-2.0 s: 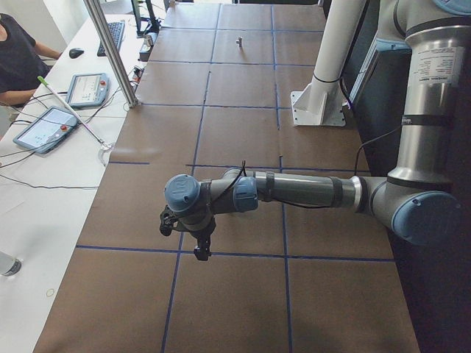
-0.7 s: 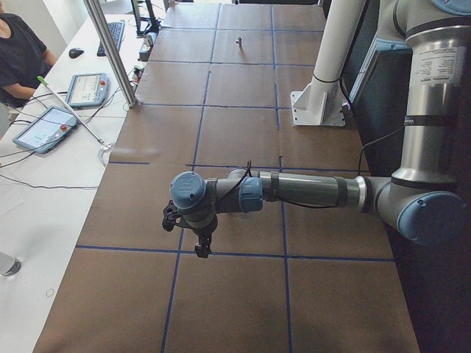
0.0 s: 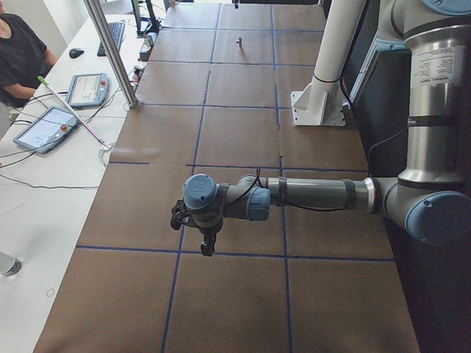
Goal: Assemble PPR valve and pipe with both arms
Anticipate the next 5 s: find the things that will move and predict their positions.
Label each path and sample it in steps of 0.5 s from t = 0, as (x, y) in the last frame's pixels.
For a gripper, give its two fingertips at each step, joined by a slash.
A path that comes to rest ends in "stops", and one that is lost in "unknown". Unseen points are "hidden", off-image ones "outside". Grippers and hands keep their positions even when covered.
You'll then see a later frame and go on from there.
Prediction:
white and brass PPR valve: hidden hidden hidden (225, 195) (225, 195) (225, 194) (225, 192) (224, 173) (224, 140) (227, 115) (233, 100)
robot's left gripper: (212, 250)/(218, 225) (217, 229)/(222, 205) (222, 200)/(226, 180) (225, 195)/(228, 175) (228, 197)/(230, 178) (228, 199)/(229, 182) (227, 196)/(228, 187) (221, 175)/(222, 168) (219, 139)/(220, 132) (232, 108)/(232, 103) (234, 97)/(235, 92)

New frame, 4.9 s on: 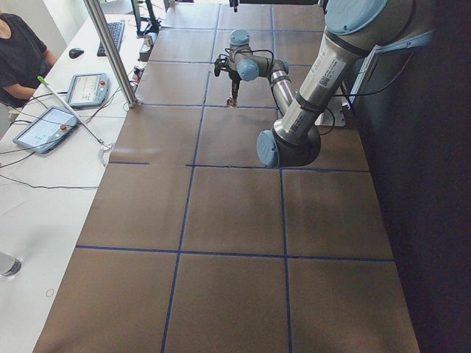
robot's left gripper: (235, 98)/(236, 93) (231, 93)/(232, 88) (234, 95)/(234, 91) (237, 97)/(237, 92) (237, 97)/(238, 87) (237, 89)/(238, 77) (233, 88)/(234, 74) (229, 93)/(229, 78) stops
robot's right gripper: (236, 13)/(232, 8) (236, 13)/(232, 8) (236, 13)/(232, 8) (236, 13)/(232, 9) (236, 14)/(232, 10) (236, 21)/(233, 17) (236, 34)/(235, 29) (238, 41)/(238, 34) (239, 43)/(239, 37) stops

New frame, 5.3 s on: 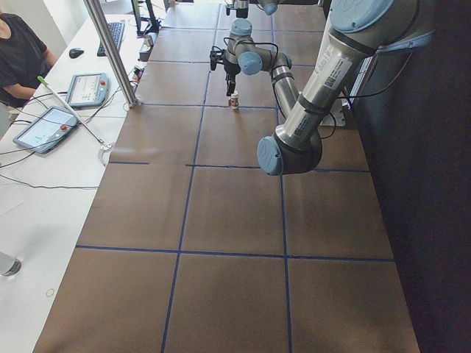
robot's left gripper: (229, 97)/(228, 82) (228, 107)/(229, 93) (229, 119)/(230, 105) (230, 128)/(232, 115) (231, 129)/(233, 116) (232, 128)/(233, 115) (231, 128)/(233, 114) (231, 128)/(233, 114) (232, 127)/(233, 114) (231, 127)/(233, 113) (229, 130)/(231, 116)
robot's right gripper: (241, 39)/(240, 37) (231, 44)/(232, 43) (230, 64)/(231, 63) (227, 77)/(229, 75) (231, 85)/(233, 83) (232, 87)/(235, 85) (233, 88)/(235, 85) (234, 89)/(237, 86) (235, 90)/(239, 86) (233, 82)/(240, 74) (232, 57)/(238, 50)

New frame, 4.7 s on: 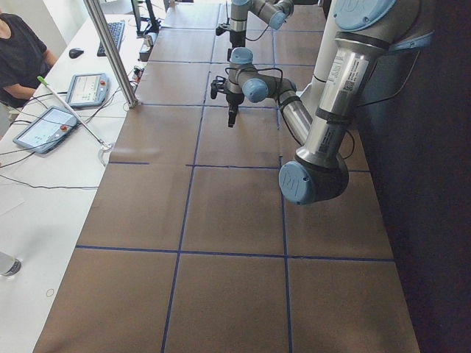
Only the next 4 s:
robot's left gripper: (231, 127)/(233, 113) (225, 137)/(229, 122) (215, 154)/(222, 138) (211, 180)/(221, 162) (201, 228)/(214, 206) (208, 251)/(217, 226) (215, 250)/(220, 224) stops
robot's right gripper: (232, 70)/(239, 63) (231, 48)/(236, 41) (228, 31)/(230, 24) (227, 14)/(227, 7) (231, 1)/outside outside stops

